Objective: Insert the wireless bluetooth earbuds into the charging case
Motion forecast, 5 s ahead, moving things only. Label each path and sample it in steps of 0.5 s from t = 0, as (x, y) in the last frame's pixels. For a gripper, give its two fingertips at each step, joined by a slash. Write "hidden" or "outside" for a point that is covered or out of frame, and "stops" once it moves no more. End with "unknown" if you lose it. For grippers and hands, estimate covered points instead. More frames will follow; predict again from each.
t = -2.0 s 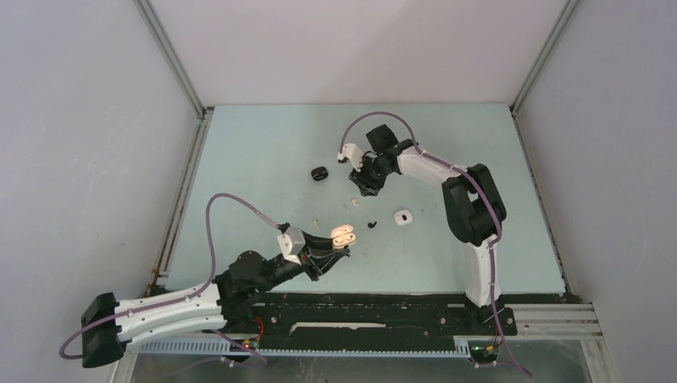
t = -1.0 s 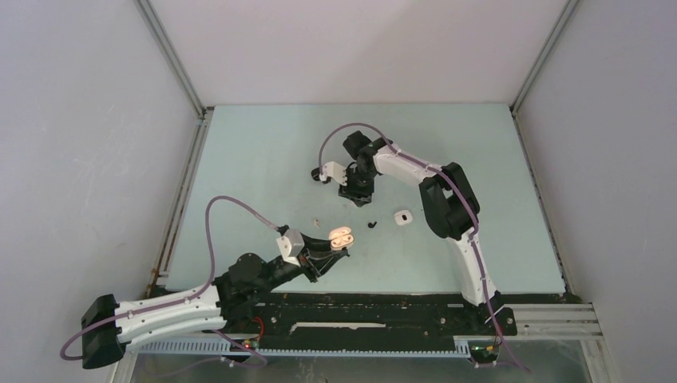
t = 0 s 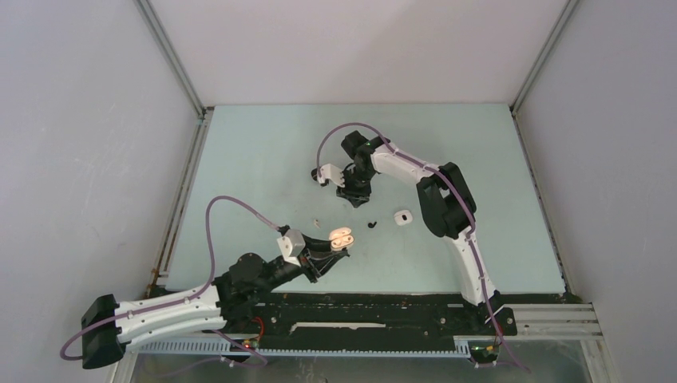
pink charging case: (341, 238) (340, 238) (336, 234) (333, 228) (354, 216) stops
pink earbud: hidden hidden (365, 210) (372, 196) hidden hidden hidden hidden hidden hidden hidden
robot's left gripper: (344, 245)/(347, 250) (343, 245)/(346, 250) (340, 243)/(343, 248) (335, 235)/(339, 238) (356, 223)/(360, 226) (358, 219)/(362, 223) stops
robot's right gripper: (355, 206)/(354, 199) (355, 206)/(354, 203) (365, 217)/(365, 214) (373, 191)/(374, 187) (380, 176)/(381, 172) (385, 186)/(386, 181) (359, 210)/(359, 206) (352, 211)/(353, 207) (351, 213)/(352, 210) (351, 212)/(351, 209) (351, 216)/(351, 216)

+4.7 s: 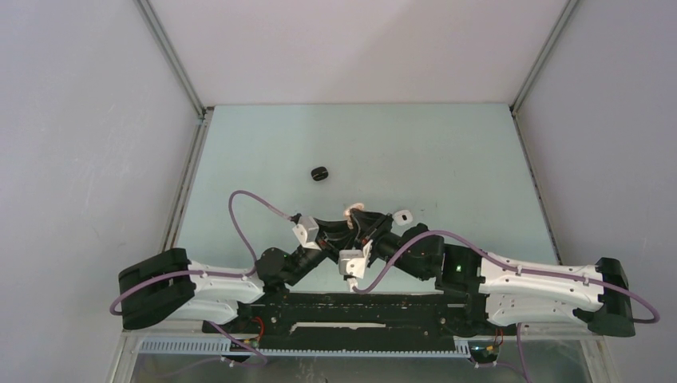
pink charging case: (355, 215) (355, 215) (348, 212) (318, 201) (300, 204) (293, 207) (290, 208) (292, 208) (302, 213) (334, 231) (363, 253)
robot's left gripper: (362, 222)/(365, 226) (362, 222)/(365, 226) (356, 220)/(360, 223) (325, 208)/(329, 210) (305, 213)/(310, 214) (294, 213)/(299, 214) (293, 214)/(298, 215) (293, 214)/(298, 215) (298, 215)/(303, 216) (337, 236)/(341, 240) (365, 255)/(366, 261)
robot's right gripper: (350, 213)/(350, 211) (352, 215)/(352, 215) (395, 166)/(399, 159) (400, 206)/(404, 197) (343, 228)/(345, 220) (305, 229)/(305, 227) (309, 241)/(310, 240) (318, 237)/(319, 237) (346, 232)/(347, 231) (373, 210)/(375, 192) (376, 256)/(370, 232)

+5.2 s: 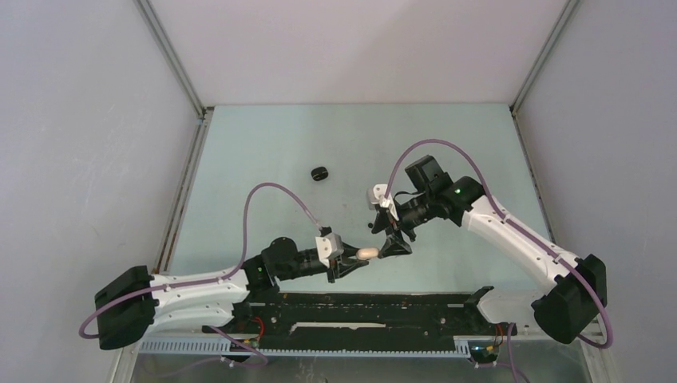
pink charging case: (366, 254) (366, 252) (366, 251) (367, 251) (371, 249) (372, 249) (347, 234) (329, 226) (324, 228) stops
robot's left gripper: (367, 255)/(368, 261) (369, 254)/(371, 260) (369, 254)/(371, 261) (372, 254)/(373, 260) (375, 253)/(376, 259) (377, 254)/(378, 260) (357, 239)/(359, 245) (333, 233)/(336, 238) stops
robot's right gripper: (378, 256)/(372, 234) (375, 256)/(371, 247) (373, 255)/(371, 249) (374, 255)/(372, 247) (376, 248)/(374, 237) (380, 243)/(376, 227) (388, 221)/(386, 211) (349, 220)/(349, 211) (328, 221)/(328, 213) (324, 233)/(323, 224) (319, 241)/(318, 233)

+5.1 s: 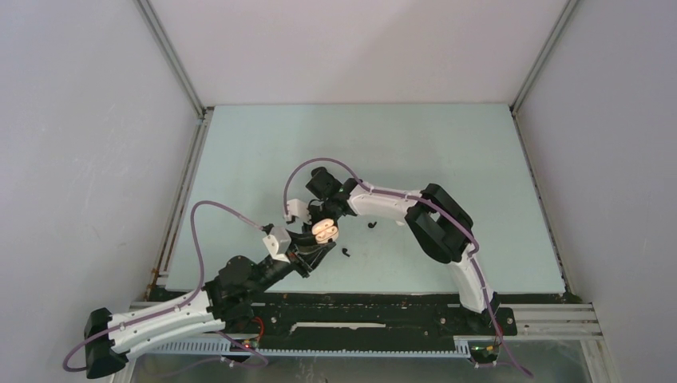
pink charging case: (325, 231) (325, 231) (326, 231) (326, 231) (318, 225) (307, 220) (295, 215) stops
black earbud: (346, 252) (346, 252) (346, 252) hidden (365, 262) hidden hidden hidden (365, 262) stops
robot's left gripper: (332, 237)/(335, 241) (332, 237)/(335, 242) (333, 238)/(336, 243) (333, 238)/(336, 243) (329, 235)/(332, 240) (306, 221)/(311, 223) (299, 219)/(304, 221) (300, 220)/(305, 222) (300, 220)/(305, 222) (300, 220)/(305, 222) (294, 219)/(299, 220)
robot's right gripper: (319, 241)/(318, 233) (321, 247)/(320, 239) (326, 258)/(325, 249) (334, 266)/(332, 258) (358, 257)/(357, 250) (339, 267)/(335, 258) (335, 273)/(330, 264) (331, 273)/(326, 265) (326, 270)/(322, 263) stops

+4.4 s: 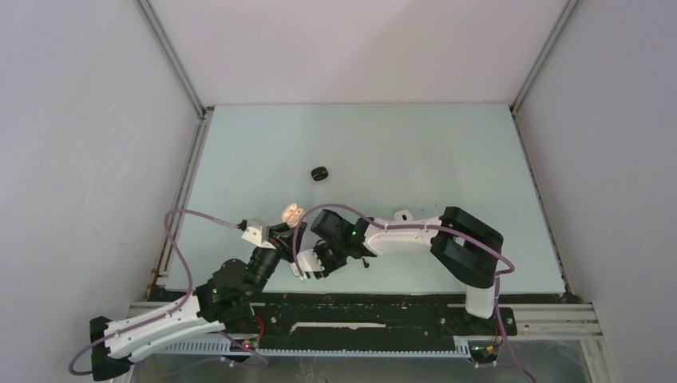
pink charging case: (292, 215) (292, 211) (293, 208) (323, 220) (349, 226) (351, 219) (347, 208) (343, 198) stops
pink earbud: hidden hidden hidden (350, 227) (346, 225) (342, 217) (339, 206) (336, 196) stops
robot's left gripper: (300, 220)/(305, 222) (295, 219)/(300, 220) (301, 219)/(306, 220) (330, 227)/(334, 230) (356, 233)/(359, 238) (359, 221)/(362, 225) (355, 209)/(358, 213) (352, 197)/(356, 200) stops
robot's right gripper: (324, 269)/(320, 262) (322, 270)/(319, 265) (335, 274)/(334, 272) (350, 229)/(349, 227) (349, 229)/(348, 227) (344, 200)/(344, 199) (343, 193)/(343, 192) (335, 186)/(335, 185) (331, 191)/(331, 190) stops

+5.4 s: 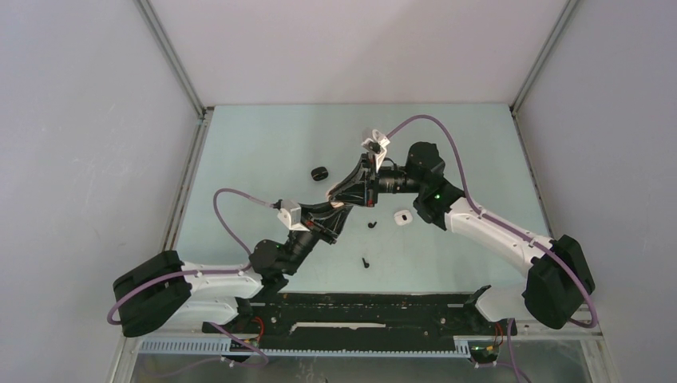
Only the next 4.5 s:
pink charging case: (336, 198) (336, 200) (335, 202) (335, 202) (335, 202) (335, 202) (335, 202) (341, 203) (348, 212) (355, 226)
robot's left gripper: (346, 199)/(351, 202) (346, 201)/(350, 204) (346, 203)/(350, 206) (345, 203)/(349, 206) (345, 203)/(350, 206) (346, 203)/(350, 207) (346, 203)/(350, 206) (348, 204)/(352, 208) (356, 219)/(359, 223) (360, 231)/(363, 237)
robot's right gripper: (329, 196)/(329, 195) (328, 198)/(328, 196) (328, 200)/(328, 199) (327, 201)/(327, 198) (327, 202)/(327, 197) (328, 203)/(328, 196) (331, 204)/(330, 195) (340, 188)/(339, 172) (356, 212)/(356, 183) (353, 231)/(351, 201)

